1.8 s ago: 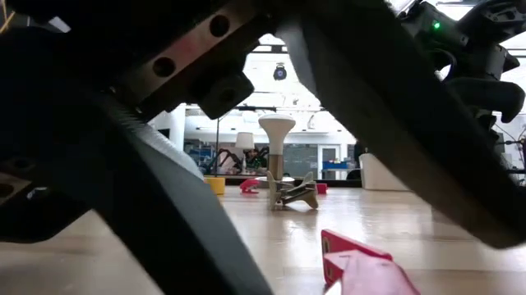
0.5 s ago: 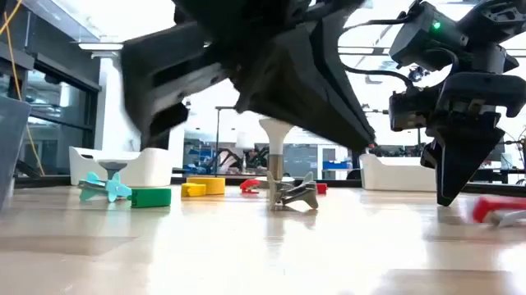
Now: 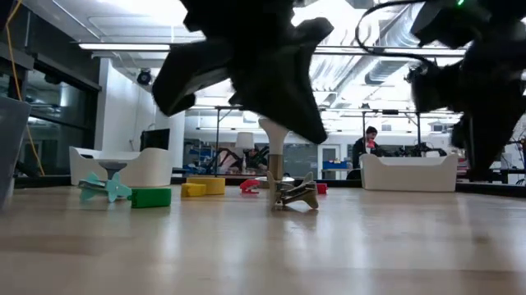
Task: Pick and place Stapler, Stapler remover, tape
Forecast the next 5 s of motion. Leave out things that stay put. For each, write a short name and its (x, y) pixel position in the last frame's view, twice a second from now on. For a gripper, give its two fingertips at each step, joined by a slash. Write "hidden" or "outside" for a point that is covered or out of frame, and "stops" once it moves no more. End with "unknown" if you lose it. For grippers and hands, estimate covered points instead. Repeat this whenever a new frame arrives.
robot's left gripper: (321, 141)/(321, 141) (306, 55)/(306, 55) (250, 12)/(250, 12) (222, 21)/(222, 21) (210, 38)/(210, 38) (210, 41)/(210, 41) (208, 42)/(208, 42) stops
robot's right gripper: (484, 167)/(480, 176) (494, 118)/(506, 131) (482, 116)/(493, 127) (518, 96)/(522, 98) outside outside (516, 207)/outside outside outside outside (471, 187)/(480, 188)

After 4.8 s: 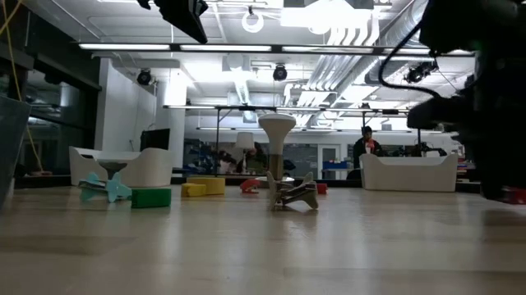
pink stapler: (510, 195) (413, 129) (316, 63) (299, 17) hidden hidden hidden hidden hidden hidden hidden
robot's left gripper: (205, 44)/(205, 44) (210, 41)/(210, 41) (223, 32)/(223, 32) (238, 15)/(240, 11) outside outside outside outside outside outside outside
robot's right gripper: (500, 200)/(511, 201) (386, 142)/(391, 144) (308, 60)/(310, 63) (285, 5)/(285, 9) outside outside outside outside outside outside outside

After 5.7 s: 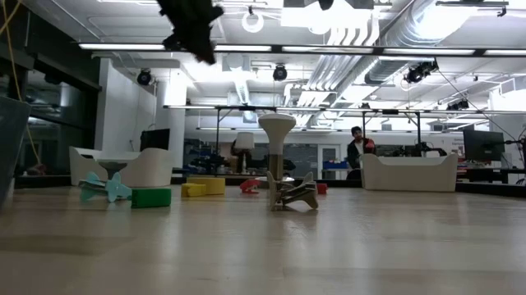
pink stapler: (205, 56) (163, 100) (131, 149) (122, 155) hidden hidden hidden hidden hidden hidden hidden
robot's left gripper: (211, 65)/(212, 64) (162, 112)/(164, 111) (134, 158)/(137, 158) (124, 164)/(131, 164) (124, 164)/(135, 163) (139, 142)/(149, 140) (150, 119)/(158, 114) stops
robot's right gripper: outside outside outside outside outside (296, 13)/(299, 25) (304, 92)/(307, 99) (323, 149)/(326, 151) (310, 180)/(314, 180) (311, 194)/(314, 193) (311, 193)/(313, 192)

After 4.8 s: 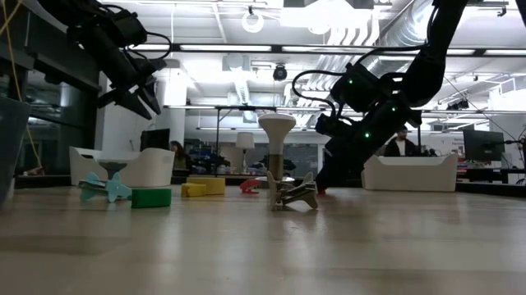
red stapler: (320, 188) (320, 188) (308, 173) (286, 91) (262, 42) (254, 26) (252, 22) (252, 23) (249, 25) (246, 26) (244, 26)
robot's left gripper: (151, 118)/(159, 114) (151, 118)/(159, 114) (154, 117)/(161, 112) (182, 92)/(185, 83) (213, 45)/(212, 35) (226, 27)/(224, 6) (242, 25)/(241, 3) (244, 30)/(244, 11) stops
robot's right gripper: (310, 193)/(313, 192) (311, 193)/(313, 192) (303, 177)/(304, 178) (278, 88)/(278, 92) (253, 35)/(253, 39) (249, 20)/(249, 24) (247, 18)/(247, 22) (247, 18)/(247, 22) (246, 21)/(246, 24) (242, 19)/(242, 22) (239, 21)/(240, 24)

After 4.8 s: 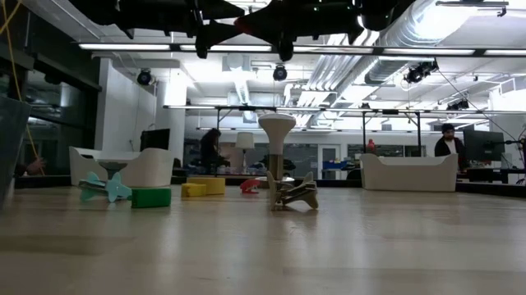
red stapler: (244, 26) (244, 26) (245, 26) (247, 29) (249, 33) (249, 32) (250, 42) (254, 91) (257, 140) (341, 169) (444, 194)
robot's left gripper: (244, 30)/(244, 14) (244, 29)/(244, 15) (244, 26)/(244, 18) (244, 25)/(244, 18) (244, 21)/(244, 19) (244, 21)/(244, 21) (244, 21)/(244, 21) (244, 22)/(244, 22) (244, 21)/(244, 21) (244, 22)/(244, 22) (242, 32)/(242, 32)
robot's right gripper: (240, 22)/(240, 25) (239, 21)/(240, 24) (240, 23)/(240, 26) (240, 23)/(240, 26) (239, 21)/(240, 31) (239, 20)/(240, 30) (239, 20)/(240, 30) (240, 24)/(241, 33) (240, 29)/(242, 38) (244, 44)/(245, 53) (271, 93)/(274, 101)

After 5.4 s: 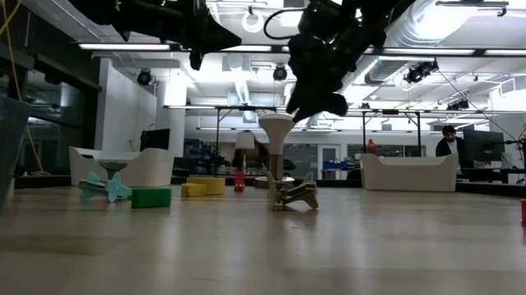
red stapler: (524, 213) (524, 213) (524, 213) (524, 213) (524, 213) (517, 207) (474, 184) (348, 91) (267, 24) (253, 9) (242, 9)
robot's left gripper: (241, 42)/(241, 42) (241, 44)/(241, 40) (237, 54)/(235, 40) (236, 48)/(231, 32) (236, 49)/(231, 33) (234, 53)/(229, 37) (233, 52)/(228, 37) (233, 24)/(224, 7) outside (240, 4)/outside (240, 7)/outside
robot's right gripper: (288, 112)/(294, 120) (367, 128)/(379, 141) (477, 133)/(499, 147) (519, 161)/outside outside outside (485, 197)/(490, 199) (286, 73)/(289, 79) (258, 20)/(260, 25) outside/(253, 5) (233, 6)/(234, 10)

